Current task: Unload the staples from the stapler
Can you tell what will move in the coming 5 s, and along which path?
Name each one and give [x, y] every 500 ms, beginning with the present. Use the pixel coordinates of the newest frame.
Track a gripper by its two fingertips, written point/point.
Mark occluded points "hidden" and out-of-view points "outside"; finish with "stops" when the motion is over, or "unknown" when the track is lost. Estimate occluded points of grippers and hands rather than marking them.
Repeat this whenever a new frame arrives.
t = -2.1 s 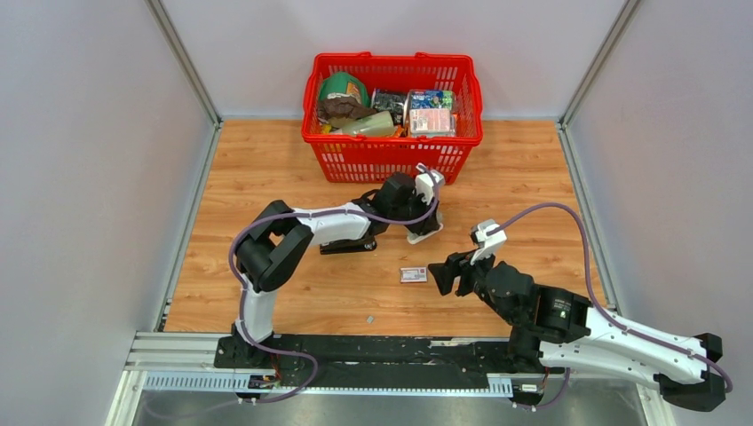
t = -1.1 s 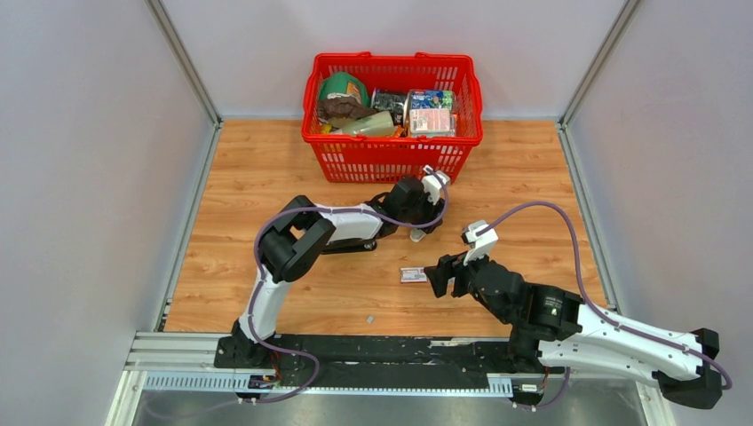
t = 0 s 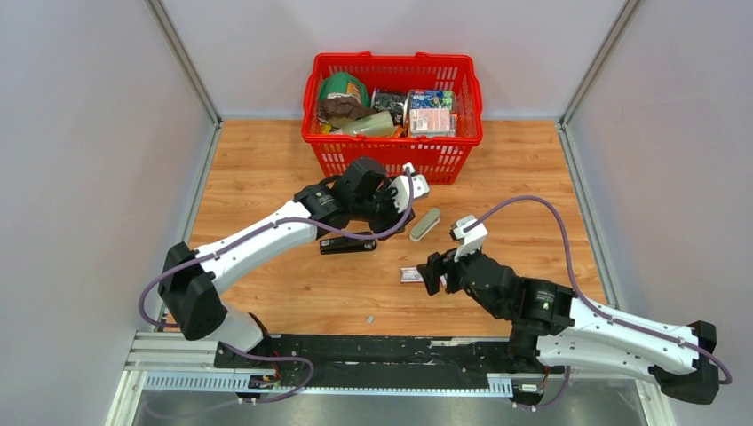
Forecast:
black stapler: [348, 245] [348, 245] [348, 245] [348, 244] [348, 242] [349, 242] [349, 242] [371, 232] [378, 261] [377, 280] [376, 285]
robot's left gripper: [396, 213]/[404, 230] [363, 239]/[369, 254] [356, 244]/[360, 257] [360, 227]/[365, 242] [354, 228]/[360, 246] [355, 233]/[359, 247] [358, 235]/[361, 243] [375, 222]/[378, 230] [382, 256]/[383, 265] [377, 270]/[376, 280] [377, 272]/[376, 282]
robot's right gripper: [419, 267]/[446, 253] [405, 270]/[431, 254] [400, 268]/[426, 252] [397, 269]/[423, 251] [396, 269]/[423, 251] [396, 269]/[423, 251] [396, 269]/[423, 252] [410, 262]/[435, 240] [407, 283]/[422, 254] [404, 298]/[411, 263] [387, 294]/[391, 264]

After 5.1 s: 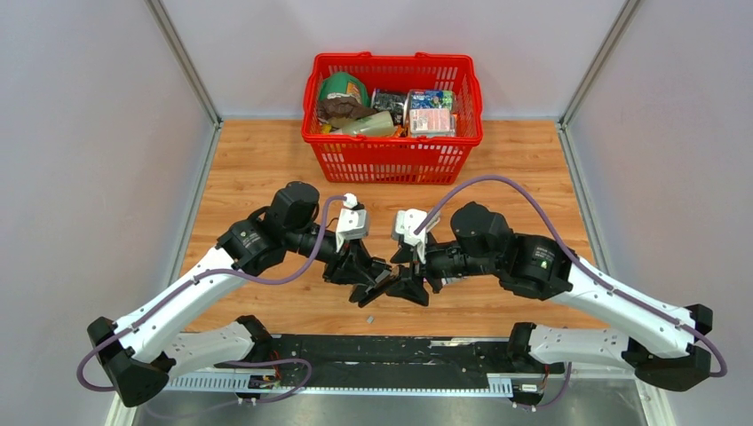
black stapler: [375, 286] [375, 287] [373, 288] [369, 287] [364, 288] [362, 286] [366, 277] [368, 269] [368, 262] [366, 257] [360, 248]
robot's left gripper: [377, 272]/[376, 283] [378, 274]/[376, 285] [377, 275]/[375, 286] [376, 275]/[375, 286] [373, 268]/[372, 280] [378, 265]/[377, 276] [380, 261]/[379, 272] [380, 255]/[380, 266] [379, 246]/[381, 256] [376, 236]/[380, 246] [371, 224]/[377, 232]
robot's right gripper: [387, 290]/[391, 262] [384, 286]/[386, 260] [381, 278]/[381, 273] [380, 284]/[381, 278] [393, 303]/[393, 298] [392, 300]/[392, 295] [394, 294]/[397, 277] [400, 276]/[407, 254] [390, 244]/[390, 244] [378, 239]/[378, 239] [378, 244]/[378, 244]

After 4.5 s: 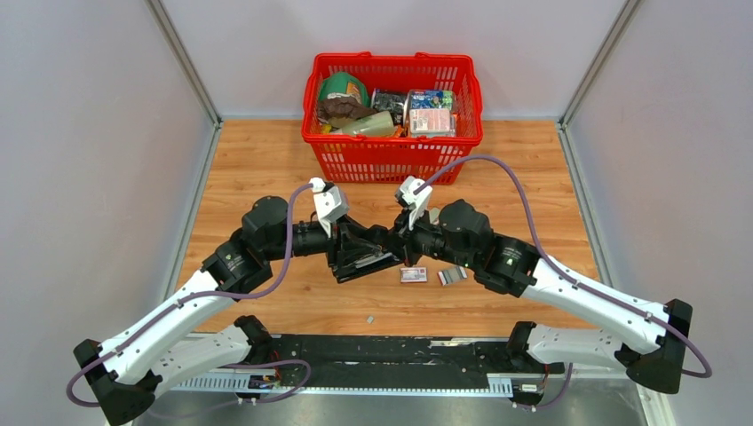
black stapler: [366, 257] [360, 248] [353, 239] [350, 238] [349, 238] [349, 234] [345, 222] [344, 223] [344, 226] [344, 227] [351, 232]
robot's left gripper: [376, 235]/[379, 244] [371, 223]/[377, 231] [364, 206]/[371, 213] [360, 196]/[368, 201] [367, 191]/[376, 196] [366, 189]/[375, 195] [348, 191]/[357, 197] [338, 191]/[347, 196] [336, 195]/[345, 201] [337, 203]/[345, 209] [346, 214]/[353, 220]
robot's right gripper: [377, 240]/[377, 240] [377, 244]/[377, 244] [365, 247]/[365, 247] [347, 255]/[347, 255] [344, 258]/[344, 258] [346, 255]/[346, 255] [357, 253]/[357, 253] [362, 261]/[362, 261] [359, 253]/[359, 253] [372, 227]/[372, 227] [380, 223]/[380, 223]

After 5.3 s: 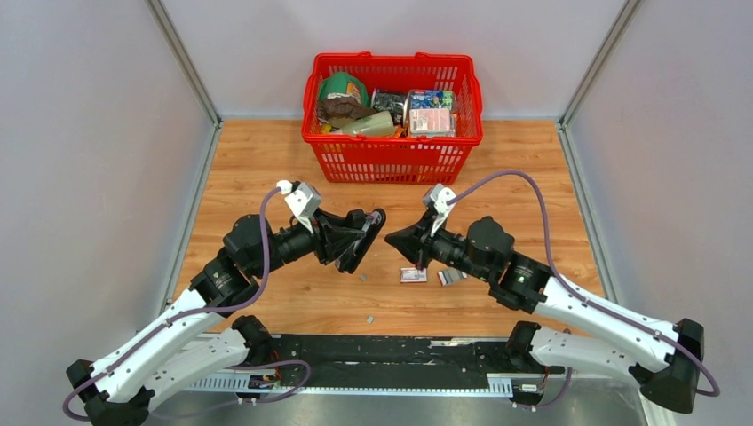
black stapler: [359, 239] [372, 255] [377, 265] [378, 267] [376, 264] [375, 261] [374, 255] [374, 246] [340, 224] [318, 225] [316, 228]
robot's left gripper: [357, 222]/[363, 230] [372, 239]/[374, 249] [374, 246]/[374, 257] [377, 247]/[376, 259] [381, 244]/[378, 256] [389, 248]/[386, 261] [392, 244]/[389, 257] [383, 233]/[385, 243] [344, 207]/[353, 211] [313, 207]/[322, 208] [311, 214]/[321, 214]
robot's right gripper: [386, 237]/[386, 237] [407, 262]/[407, 262] [405, 263]/[406, 261] [392, 261]/[392, 256] [368, 269]/[368, 265] [369, 272]/[369, 268] [373, 272]/[372, 265] [395, 252]/[400, 241] [399, 252]/[410, 243] [394, 257]/[407, 248] [391, 258]/[406, 249]

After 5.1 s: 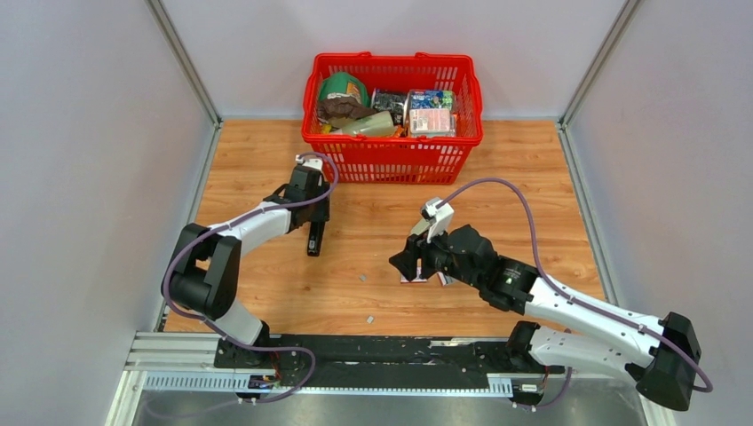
small grey-white stapler: [425, 225] [425, 225] [425, 225] [425, 225] [425, 225] [422, 223] [412, 219] [361, 222] [308, 226] [290, 226] [293, 227]
robot's left gripper: [308, 211]/[324, 212] [312, 199]/[337, 201] [365, 201]/[388, 213] [407, 204]/[425, 220] [424, 209]/[440, 226] [428, 213]/[434, 220] [418, 209]/[424, 216] [372, 186]/[380, 192] [290, 205]/[301, 207] [284, 214]/[293, 214] [290, 218]/[300, 218]
robot's right gripper: [390, 259]/[405, 249] [392, 260]/[409, 249] [424, 244]/[450, 234] [443, 242]/[471, 236] [437, 250]/[465, 244] [435, 250]/[462, 244] [436, 251]/[462, 245] [428, 252]/[454, 246] [416, 251]/[440, 244] [411, 251]/[434, 244] [408, 254]/[431, 247]

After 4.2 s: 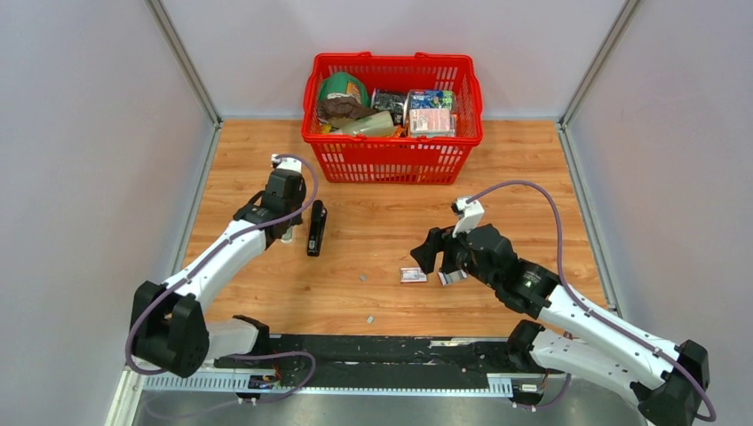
robot's left gripper: [282, 211]/[293, 211] [290, 217]/[299, 218] [289, 215]/[303, 216] [292, 206]/[315, 206] [306, 205]/[330, 207] [308, 214]/[330, 219] [311, 215]/[330, 227] stops
robot's right gripper: [412, 251]/[436, 244] [409, 254]/[432, 246] [408, 254]/[431, 247] [409, 255]/[433, 248] [397, 275]/[419, 264] [372, 286]/[392, 271] [355, 285]/[372, 267] [353, 282]/[366, 269] [356, 281]/[365, 271] stops

